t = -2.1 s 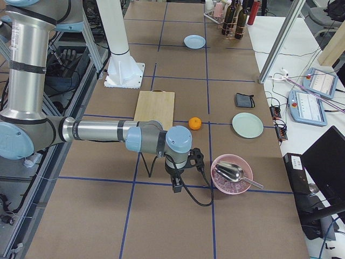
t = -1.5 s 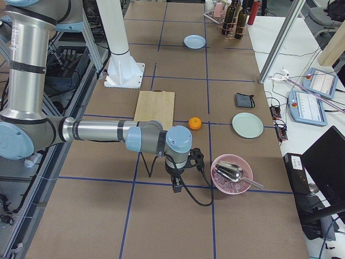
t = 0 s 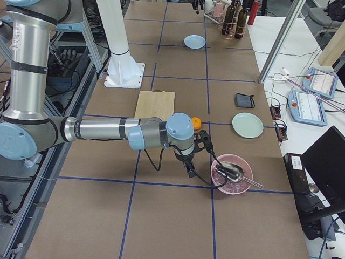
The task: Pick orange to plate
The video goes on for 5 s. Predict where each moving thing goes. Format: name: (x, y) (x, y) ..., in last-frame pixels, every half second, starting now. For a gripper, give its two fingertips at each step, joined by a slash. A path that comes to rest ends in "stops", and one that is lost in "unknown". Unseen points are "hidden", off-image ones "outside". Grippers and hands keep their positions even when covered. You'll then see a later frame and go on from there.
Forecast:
light blue plate: (195, 42) (195, 42) (195, 42) (195, 42) (195, 42) (196, 44) (197, 49) (193, 64) (190, 74) (188, 78) (188, 78)
robot's left gripper: (201, 11)/(197, 15) (195, 28)/(195, 31) (194, 33)/(194, 35) (194, 35)/(194, 37) (194, 37)/(194, 38) (194, 39)/(194, 39) (200, 44)/(200, 44) (195, 61)/(195, 61) (190, 71)/(190, 71) (190, 70)/(189, 72) (197, 51)/(194, 55)

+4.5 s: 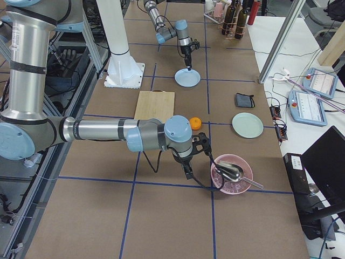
orange: (195, 124) (195, 124) (195, 124) hidden hidden hidden (195, 124) (195, 124) (195, 124) (195, 123) (197, 109)
robot's left gripper: (190, 70)/(189, 72) (197, 51)/(194, 56) (211, 17)/(206, 23) outside outside stops
robot's right gripper: (182, 156)/(189, 174) (186, 151)/(193, 169) (188, 143)/(195, 160) (189, 132)/(197, 148) (192, 121)/(198, 136) (193, 113)/(198, 126) (195, 113)/(199, 124) (197, 115)/(200, 126) (196, 117)/(199, 128) (194, 119)/(197, 129) (196, 113)/(198, 121)

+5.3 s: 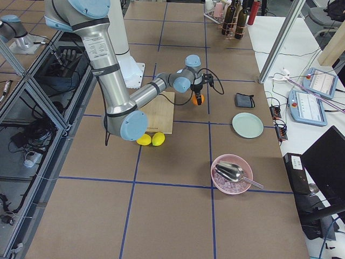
orange: (198, 99) (194, 84) (191, 74) (189, 75) (189, 76) (189, 76) hidden hidden hidden (189, 76) (189, 76)
robot's right gripper: (197, 95)/(199, 103) (196, 73)/(196, 80) (191, 73)/(190, 79) (190, 74)/(189, 80) (192, 65)/(191, 73) (203, 70)/(205, 80) (207, 104)/(214, 115) (192, 145)/(199, 160) (175, 166)/(177, 184) stops

